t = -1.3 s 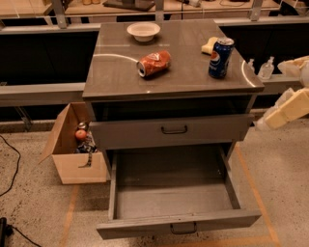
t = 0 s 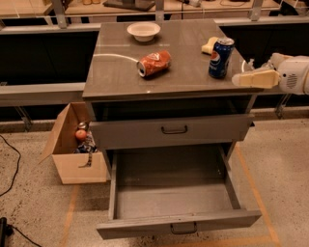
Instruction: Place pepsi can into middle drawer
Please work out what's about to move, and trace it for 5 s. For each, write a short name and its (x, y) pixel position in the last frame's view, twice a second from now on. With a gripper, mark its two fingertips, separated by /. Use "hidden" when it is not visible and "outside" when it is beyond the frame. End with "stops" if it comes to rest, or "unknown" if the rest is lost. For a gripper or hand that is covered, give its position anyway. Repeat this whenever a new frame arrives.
blue pepsi can: (221, 58) (221, 58) (221, 58) (221, 58) (221, 58) (221, 58) (222, 57) (230, 50) (238, 55) (241, 66) (237, 79)
white gripper with yellow fingers: (234, 80)/(271, 58) (233, 80)/(273, 58) (226, 79)/(267, 59) (220, 75)/(260, 57) (215, 70)/(254, 52) (207, 62)/(238, 46) (208, 57)/(218, 49) (218, 50)/(228, 43) (225, 53)/(235, 46) (227, 63)/(238, 56) (224, 76)/(235, 68)

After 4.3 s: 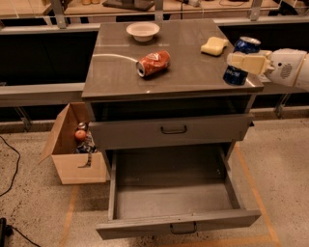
blue pepsi can: (242, 61) (238, 74) (235, 82) (228, 96) (212, 123) (197, 147) (182, 163) (182, 164) (184, 164) stops
white gripper with yellow fingers: (228, 59)/(239, 52) (225, 72)/(236, 64) (222, 80)/(234, 72) (215, 93)/(227, 85) (199, 122)/(213, 112) (184, 147)/(199, 136) (170, 165)/(186, 152) (171, 166)/(186, 153) (173, 166)/(188, 154) (176, 167)/(190, 154) (177, 167)/(189, 153)

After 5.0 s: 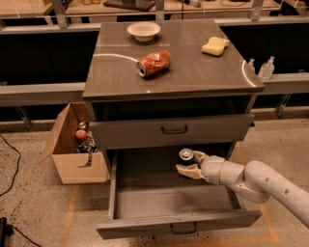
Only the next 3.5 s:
blue pepsi can: (186, 164) (183, 164) (179, 165) (171, 170) (165, 172) (163, 173) (163, 174) (165, 176)
white gripper with yellow fingers: (177, 167)/(189, 153) (175, 168)/(186, 153) (170, 172)/(180, 155) (163, 176)/(173, 160) (157, 179)/(167, 162) (155, 180)/(165, 163) (154, 180)/(164, 164) (157, 190)/(166, 159)

